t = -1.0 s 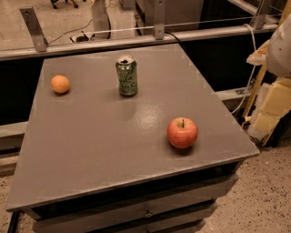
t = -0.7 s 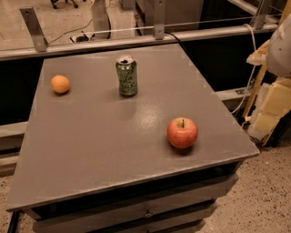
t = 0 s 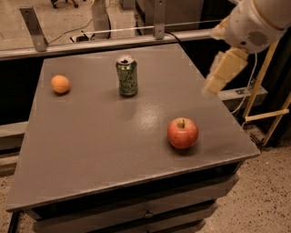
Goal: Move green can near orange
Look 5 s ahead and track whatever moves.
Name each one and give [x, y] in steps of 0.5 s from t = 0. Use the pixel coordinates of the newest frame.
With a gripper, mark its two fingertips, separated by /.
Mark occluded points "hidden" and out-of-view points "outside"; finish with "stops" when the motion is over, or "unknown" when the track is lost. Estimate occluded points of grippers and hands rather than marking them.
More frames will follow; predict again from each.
green soda can: [127, 76] [127, 76] [127, 76] [127, 76] [127, 76] [127, 76] [126, 76] [124, 71] [116, 57] [102, 48] [89, 51]
robot gripper: [206, 93]/[211, 34] [170, 72]/[178, 20] [151, 67]/[159, 19] [146, 71]/[155, 25] [128, 80]/[144, 40] [116, 84]/[132, 53] [113, 80]/[125, 60] [110, 72]/[119, 58] [105, 58]/[112, 44] [90, 49]/[98, 34] [75, 51]/[85, 37]

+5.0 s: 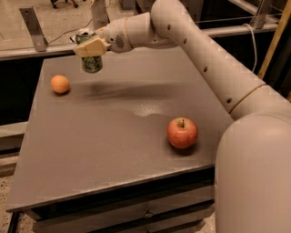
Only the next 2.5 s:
green soda can: [89, 51] [77, 61] [76, 70] [78, 76] stops
robot gripper: [75, 51]/[85, 37] [62, 61]/[72, 47] [61, 71]/[72, 57] [67, 78]/[80, 60] [76, 82]/[95, 54] [82, 84]/[105, 50]

